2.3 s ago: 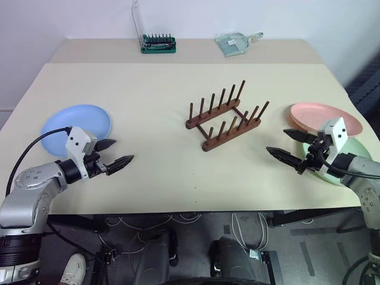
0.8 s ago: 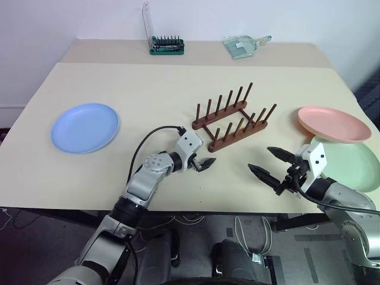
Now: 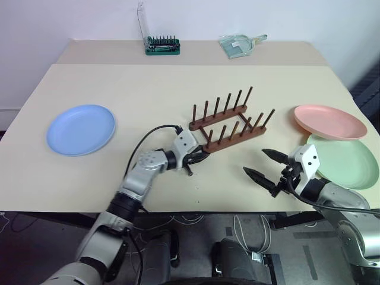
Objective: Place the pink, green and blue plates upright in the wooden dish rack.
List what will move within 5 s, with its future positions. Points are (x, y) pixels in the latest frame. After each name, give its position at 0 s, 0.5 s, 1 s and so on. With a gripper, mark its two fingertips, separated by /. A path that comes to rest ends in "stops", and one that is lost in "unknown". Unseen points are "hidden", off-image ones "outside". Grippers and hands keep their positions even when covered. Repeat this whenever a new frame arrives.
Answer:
wooden dish rack: (230, 123) (233, 141) (229, 140) (229, 140) (227, 128) (226, 120) (225, 118) stops
pink plate: (327, 121) (327, 121) (327, 121) (327, 121) (327, 121) (327, 121) (327, 121) (327, 121) (331, 118) (335, 108) (295, 65)
left gripper: (205, 147)/(210, 154) (197, 155)/(200, 164) (179, 159)/(182, 169) (196, 168)/(197, 170) (196, 152)/(197, 154) (195, 142)/(197, 145) (195, 143)/(196, 146) (198, 151)/(199, 153) (201, 158)/(202, 159) stops
right gripper: (261, 150)/(243, 167) (260, 163)/(243, 182) (261, 173)/(254, 182) (257, 170)/(255, 172) (255, 151)/(253, 153) (253, 140)/(250, 142) (258, 137)/(253, 141) (285, 129)/(276, 136) (312, 124)/(304, 129) (313, 122)/(310, 125) (285, 77)/(282, 80)

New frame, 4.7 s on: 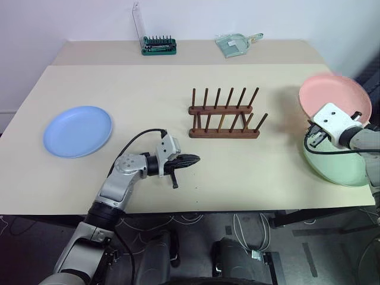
pink plate: (335, 102) (269, 41) (268, 72) (267, 75) (265, 82) (264, 90) (262, 96) stops
green plate: (340, 157) (340, 157) (340, 157) (340, 157) (340, 157) (340, 157) (340, 157) (340, 156) (359, 93) (284, 18) (242, 55)
left gripper: (199, 157)/(200, 159) (199, 155)/(200, 157) (199, 154)/(200, 156) (199, 149)/(201, 151) (199, 151)/(200, 153) (199, 153)/(200, 155) (201, 156)/(202, 159) (203, 157)/(204, 159) (201, 156)/(202, 158) stops
right gripper: (311, 119)/(308, 121) (268, 50)/(264, 52) (273, 72)/(270, 73) (273, 71)/(270, 72) (295, 88)/(283, 94) (317, 106)/(297, 116) (328, 134)/(303, 149) (317, 159)/(304, 169) (330, 105)/(327, 107) (281, 23)/(275, 26) (247, 49)/(243, 50)

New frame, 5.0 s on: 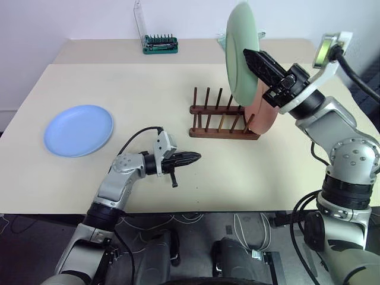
green plate: (242, 55) (235, 65) (234, 75) (234, 85) (234, 91) (234, 94) stops
blue plate: (78, 131) (78, 131) (78, 131) (78, 131) (78, 131) (78, 131) (77, 131) (76, 129) (81, 123) (124, 78) (179, 52)
left gripper: (200, 154)/(201, 156) (198, 150)/(199, 153) (197, 150)/(198, 152) (196, 150)/(197, 152) (195, 150)/(196, 152) (171, 137)/(179, 140) (71, 91)/(102, 97) (44, 133)/(52, 145) (49, 126)/(52, 128) (88, 69)/(91, 72) (140, 37)/(143, 39)
right gripper: (247, 49)/(243, 50) (239, 54)/(236, 55) (237, 55)/(234, 56) (236, 56)/(232, 57) (238, 54)/(231, 56) (250, 49)/(229, 60) (252, 32)/(226, 68) (222, 43)/(202, 84) (210, 72)/(197, 111) (191, 81)/(182, 120) (186, 74)/(178, 111)

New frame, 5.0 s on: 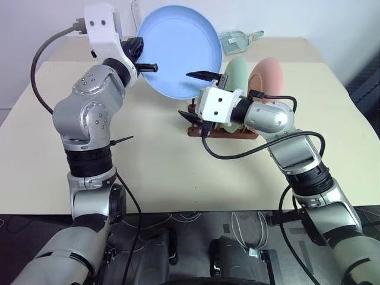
blue plate: (179, 52) (185, 53) (186, 58) (177, 37) (179, 38) (195, 60) (201, 70) (202, 87) (204, 93) stops
left gripper: (140, 37)/(143, 39) (145, 35)/(148, 37) (128, 26)/(153, 20) (109, 64)/(135, 66) (121, 99)/(144, 111) (150, 126)/(167, 145) (155, 128)/(171, 148) (156, 124)/(173, 144) (157, 124)/(174, 144) (155, 129)/(171, 148) (140, 136)/(156, 153)
right gripper: (186, 74)/(178, 111) (182, 98)/(183, 102) (181, 97)/(182, 102) (174, 70)/(168, 75) (180, 54)/(170, 59) (193, 59)/(189, 59) (199, 64)/(195, 64) (197, 64)/(194, 64) (201, 64)/(192, 63) (237, 66)/(214, 77) (295, 116)/(274, 137)

